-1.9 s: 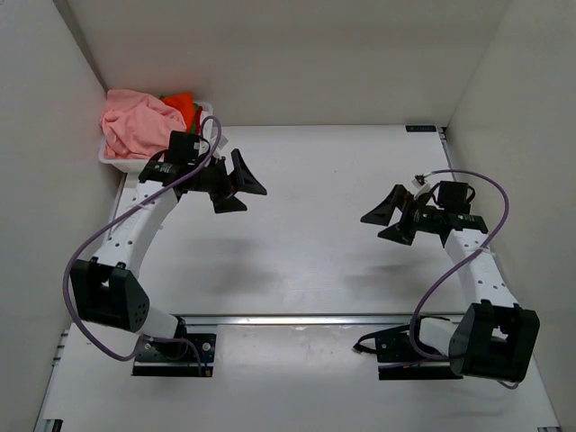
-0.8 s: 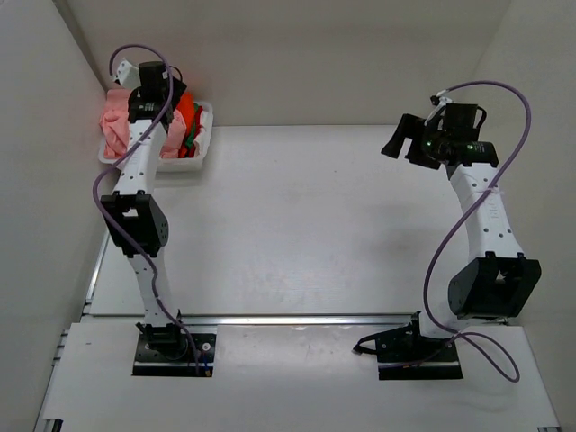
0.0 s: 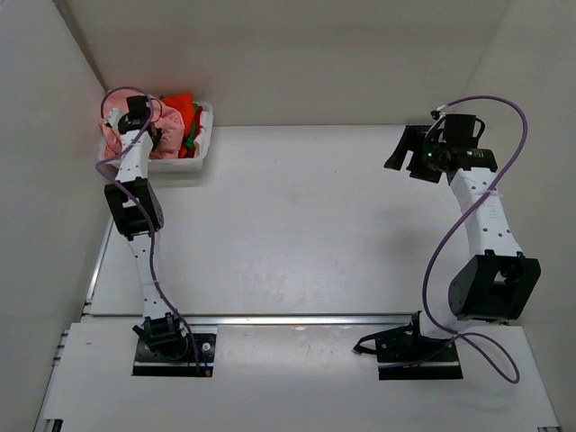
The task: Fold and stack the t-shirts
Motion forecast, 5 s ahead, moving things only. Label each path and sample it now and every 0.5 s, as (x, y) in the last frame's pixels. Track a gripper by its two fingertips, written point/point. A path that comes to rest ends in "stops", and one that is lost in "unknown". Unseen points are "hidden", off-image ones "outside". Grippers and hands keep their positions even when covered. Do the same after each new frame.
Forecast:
pink t-shirt: (141, 126) (170, 109) (224, 131) (259, 230) (267, 256) (267, 256) (267, 256) (268, 255) (277, 241) (307, 198) (308, 200)
robot's left gripper: (152, 145)/(154, 142) (157, 88)/(157, 88) (208, 47)/(208, 47) (266, 184)/(273, 179) (225, 199)/(239, 189) (206, 270)/(226, 261) (241, 246)/(241, 246) (205, 268)/(228, 256) (236, 269)/(236, 269) (263, 217)/(284, 206) (214, 218)/(232, 203)
robot's right gripper: (386, 165)/(411, 174) (391, 167)/(414, 176) (397, 173)/(423, 181) (366, 199)/(387, 200) (306, 265)/(326, 254) (311, 283)/(315, 281) (351, 218)/(353, 218) (306, 297)/(330, 283) (321, 265)/(323, 264) (364, 193)/(384, 193) (296, 239)/(313, 231)

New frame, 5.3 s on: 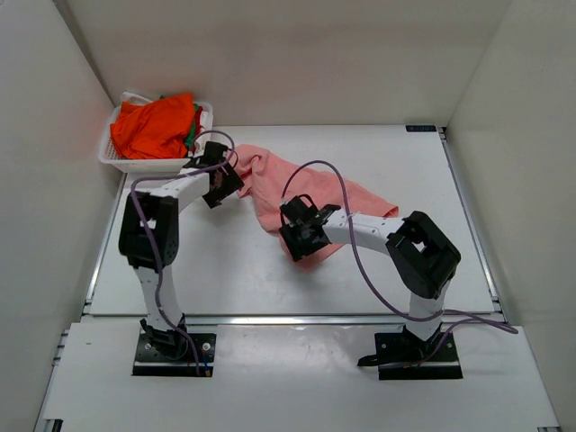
pink t-shirt: (309, 202) (309, 209) (307, 210) (300, 189) (252, 164) (257, 200) (288, 231) (301, 212) (301, 198) (301, 187) (301, 197)
robot's left gripper: (221, 203)/(239, 190) (245, 185)/(245, 185) (233, 190)/(233, 190) (220, 132)/(220, 132) (138, 83)/(138, 83) (71, 89)/(71, 89) (218, 110)/(218, 110) (237, 104)/(249, 98) (206, 191)/(224, 183) (222, 270)/(243, 264) (240, 264)/(240, 264)
robot's right gripper: (296, 258)/(311, 250) (323, 263)/(340, 256) (303, 280)/(312, 274) (332, 189)/(334, 189) (389, 144)/(393, 144) (455, 135)/(460, 134) (397, 157)/(400, 157) (382, 128)/(399, 132) (403, 198)/(423, 204) (401, 233)/(422, 240) (410, 239)/(413, 240)

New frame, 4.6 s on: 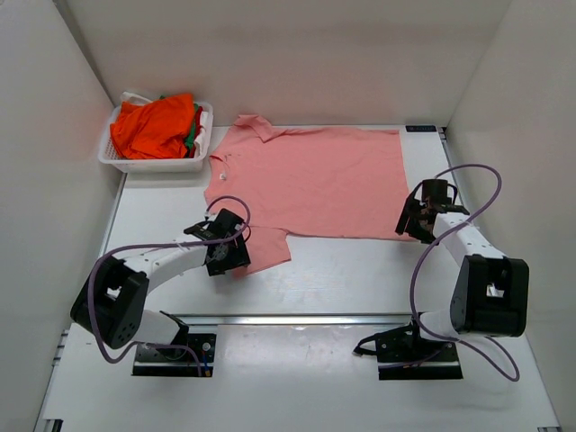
pink t-shirt: (301, 187) (301, 199) (300, 211) (300, 212) (299, 206) (298, 200) stops
robot's left gripper: (224, 271)/(245, 264) (239, 264)/(239, 264) (228, 275)/(228, 275) (223, 255)/(223, 255) (216, 215)/(216, 215) (218, 200)/(218, 200) (210, 153)/(222, 145) (227, 128)/(235, 123) (232, 146)/(242, 140) (235, 149)/(244, 143) (239, 149)/(239, 149)
robot's right gripper: (402, 232)/(423, 240) (409, 239)/(412, 240) (407, 257)/(409, 258) (411, 261)/(414, 262) (409, 239)/(412, 240) (405, 221)/(407, 222) (397, 192)/(411, 197) (392, 160)/(404, 165) (385, 161)/(396, 166) stops

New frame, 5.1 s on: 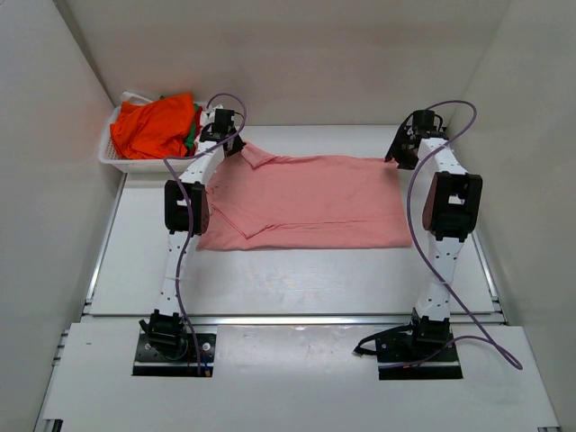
pink t-shirt: (297, 200) (297, 200) (297, 200) (297, 200) (297, 200) (297, 199) (297, 206) (298, 215) (297, 217) (297, 218) (281, 236)
robot's left gripper: (239, 149)/(239, 149) (241, 150)/(241, 150) (239, 140)/(239, 140) (237, 154)/(248, 149) (245, 153)/(245, 153) (244, 142)/(244, 142) (234, 168)/(234, 168) (225, 195)/(225, 195) (223, 217)/(226, 215) (239, 210)/(245, 207) (268, 170)/(272, 168)
robot's right gripper: (386, 160)/(398, 166) (384, 155)/(398, 162) (387, 160)/(389, 161) (386, 160)/(389, 161) (386, 160)/(388, 161) (386, 161)/(388, 162) (390, 169)/(392, 170) (398, 192)/(400, 193) (392, 201)/(404, 206) (373, 186)/(386, 189) (335, 260)/(348, 261)

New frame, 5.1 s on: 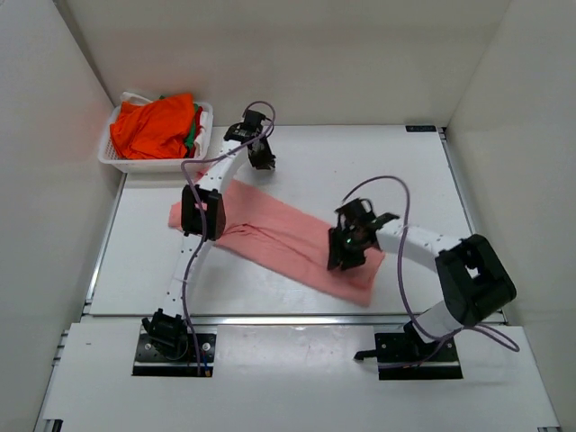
pink t-shirt: (276, 240) (275, 245) (291, 239) (305, 231) (292, 225) stops
robot's left gripper: (270, 169)/(273, 167) (252, 184)/(257, 183) (221, 226)/(228, 224) (279, 180)/(285, 179) (272, 170)/(277, 167) (267, 132)/(273, 127) (251, 283)/(262, 282) (259, 300)/(271, 298) (258, 300)/(269, 298) (259, 306)/(271, 303) (261, 305)/(273, 302)
robot's right gripper: (329, 267)/(342, 268) (326, 279)/(337, 281) (330, 280)/(341, 282) (315, 295)/(326, 295) (271, 284)/(281, 282) (283, 274)/(299, 267) (324, 290)/(338, 288) (325, 301)/(337, 300) (317, 300)/(328, 298) (315, 292)/(327, 289) (319, 299)/(328, 296)

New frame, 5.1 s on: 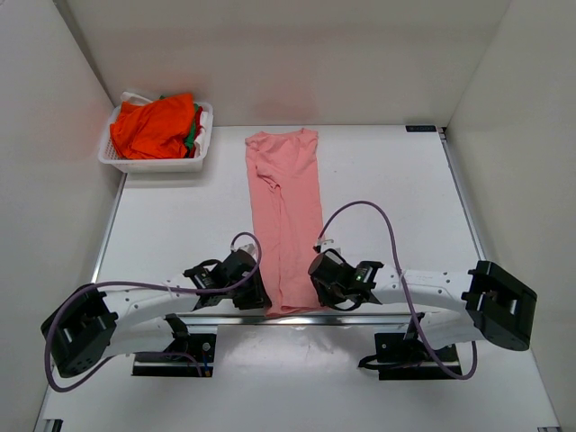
pink t-shirt: (289, 222) (289, 220) (292, 223) (290, 204) (290, 193) (288, 190) (288, 190) (288, 190) (289, 189) (291, 188) (291, 203)
robot's left gripper: (265, 305)/(271, 303) (263, 304)/(263, 304) (265, 307)/(265, 307) (267, 255)/(267, 255) (263, 207)/(263, 207) (248, 189)/(257, 181) (250, 221)/(263, 213) (253, 254)/(267, 246) (265, 234)/(265, 234) (258, 219)/(258, 219) (254, 224)/(254, 224)
robot's right gripper: (320, 298)/(325, 296) (329, 288)/(331, 288) (336, 304)/(338, 303) (332, 259)/(335, 259) (322, 198)/(324, 198) (314, 180)/(321, 179) (331, 201)/(344, 200) (325, 236)/(338, 237) (328, 231)/(331, 231) (329, 221)/(331, 222) (331, 225)/(334, 224)

